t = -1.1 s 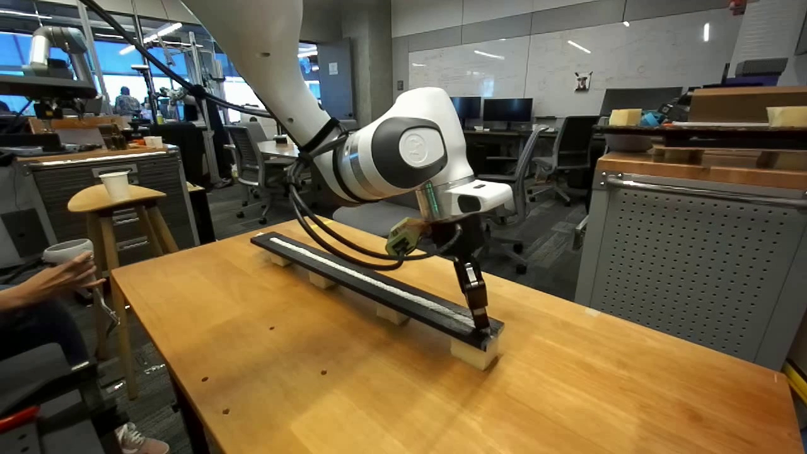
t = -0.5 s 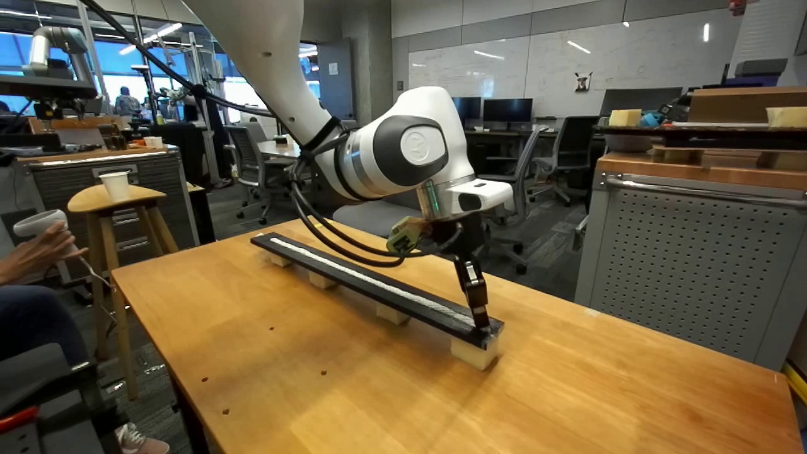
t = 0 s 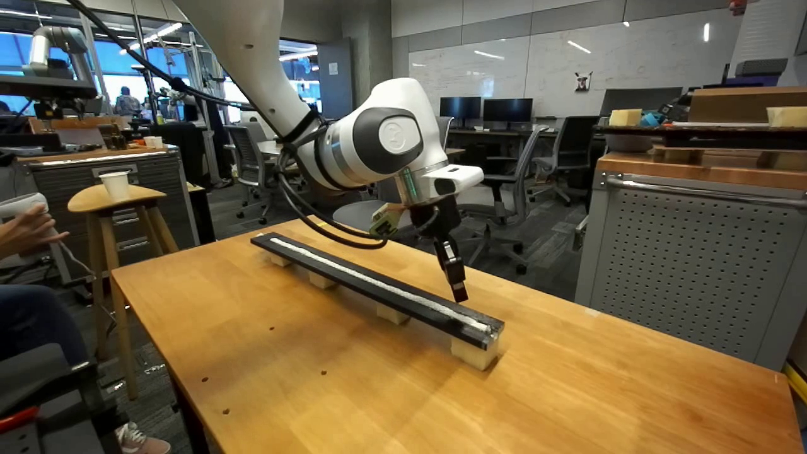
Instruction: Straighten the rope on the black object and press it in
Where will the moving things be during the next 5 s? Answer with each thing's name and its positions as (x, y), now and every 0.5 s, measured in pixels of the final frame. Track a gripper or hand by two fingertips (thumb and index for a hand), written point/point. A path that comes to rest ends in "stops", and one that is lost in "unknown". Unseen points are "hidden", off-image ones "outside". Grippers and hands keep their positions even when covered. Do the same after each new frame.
white VR controller: (23, 213) (17, 205) (30, 218) (46, 232) (30, 218) (17, 205) (29, 219) (37, 224) (24, 202) (10, 173) (5, 160)
human hand: (43, 207)/(68, 233) (36, 197)/(61, 225) (52, 213)/(72, 241) (68, 227)/(84, 253) (50, 212)/(75, 237) (35, 197)/(66, 222) (50, 213)/(74, 239) (60, 219)/(79, 245) (48, 194)/(68, 223) (32, 166)/(47, 197) (20, 159)/(24, 190)
gripper: (463, 301)/(463, 301) (443, 295)/(443, 295) (431, 293)/(431, 293) (424, 304)/(424, 304) (425, 303)/(425, 303) (430, 281)/(429, 281) (426, 281)/(426, 281) (423, 301)/(423, 300) (423, 300)/(423, 300) (415, 283)/(415, 283) (387, 261)/(387, 261)

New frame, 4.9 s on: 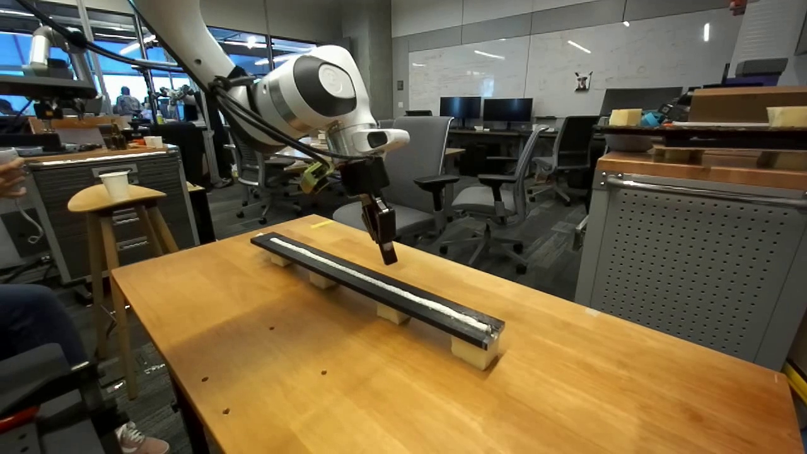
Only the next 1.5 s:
human hand: (21, 160)/(26, 190) (11, 153)/(8, 185) outside outside
gripper: (393, 263)/(393, 263) (358, 255)/(358, 255) (340, 252)/(333, 251) (339, 253)/(332, 252)

